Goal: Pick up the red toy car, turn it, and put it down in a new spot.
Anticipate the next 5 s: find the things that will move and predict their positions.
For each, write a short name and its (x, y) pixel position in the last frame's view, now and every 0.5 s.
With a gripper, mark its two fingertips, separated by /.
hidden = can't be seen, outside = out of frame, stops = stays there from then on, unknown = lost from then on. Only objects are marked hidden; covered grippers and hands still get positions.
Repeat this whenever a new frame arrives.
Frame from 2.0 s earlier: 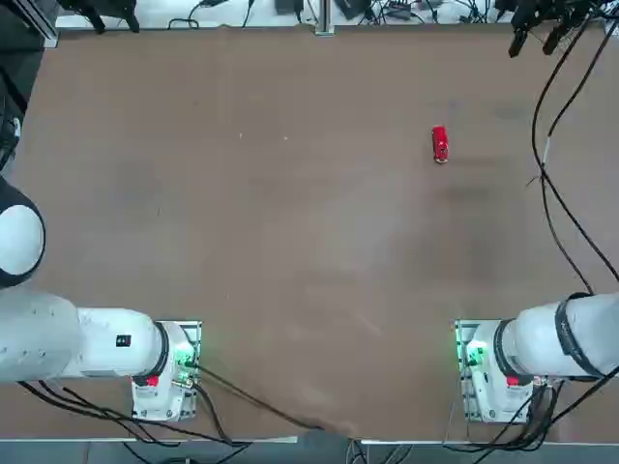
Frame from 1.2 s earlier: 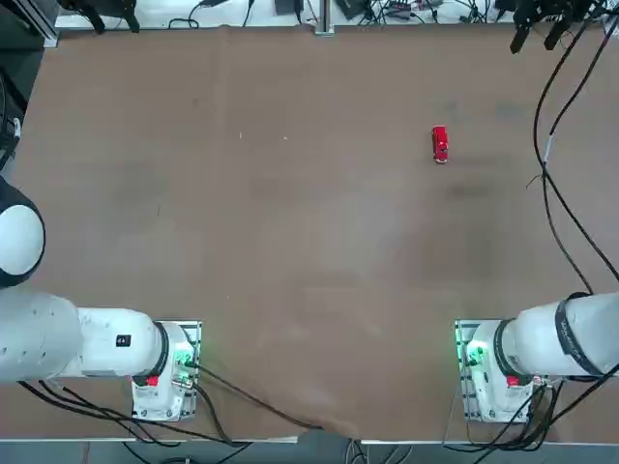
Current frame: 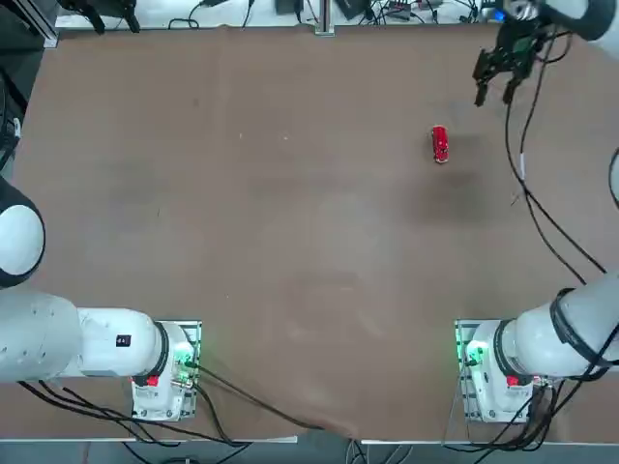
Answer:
red toy car: (440, 144) (440, 144) (440, 144) (440, 144) (440, 144) (440, 144) (441, 144) (443, 138) (476, 112) (533, 82) (557, 72)
right gripper: (479, 104)/(507, 102) (449, 115)/(473, 116) (440, 121)/(462, 123) (437, 128)/(459, 130) (434, 135)/(457, 137) (430, 142)/(454, 144) (432, 143)/(451, 145) (436, 137)/(452, 139) (469, 108)/(486, 115) (525, 74)/(544, 87) (554, 64)/(566, 80)

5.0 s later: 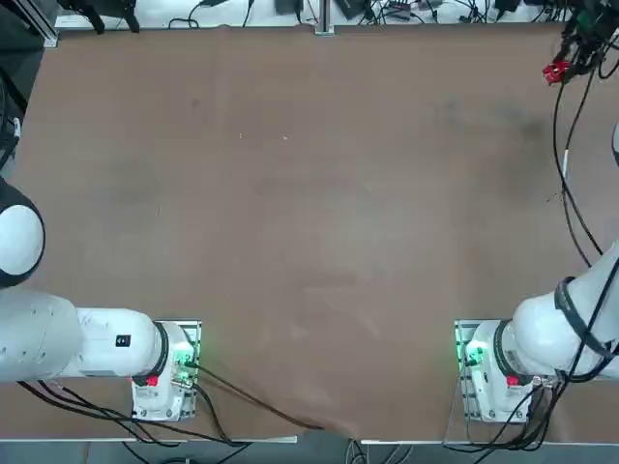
red toy car: (557, 72) (581, 90) (581, 103) (580, 111) (579, 114) stops
right gripper: (554, 64)/(566, 80) (580, 82)/(587, 101) (580, 96)/(585, 114) (580, 103)/(584, 122) (580, 105)/(584, 123) (579, 106)/(583, 125) (580, 102)/(585, 125) (583, 93)/(590, 120) (592, 72)/(604, 97) (580, 47)/(601, 66) (541, 27)/(572, 39)

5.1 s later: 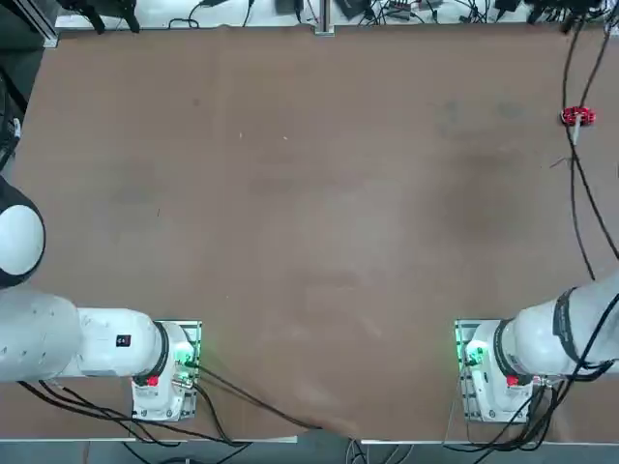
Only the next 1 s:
right gripper: (531, 22)/(565, 32) (502, 29)/(537, 26) (522, 30)/(557, 29)

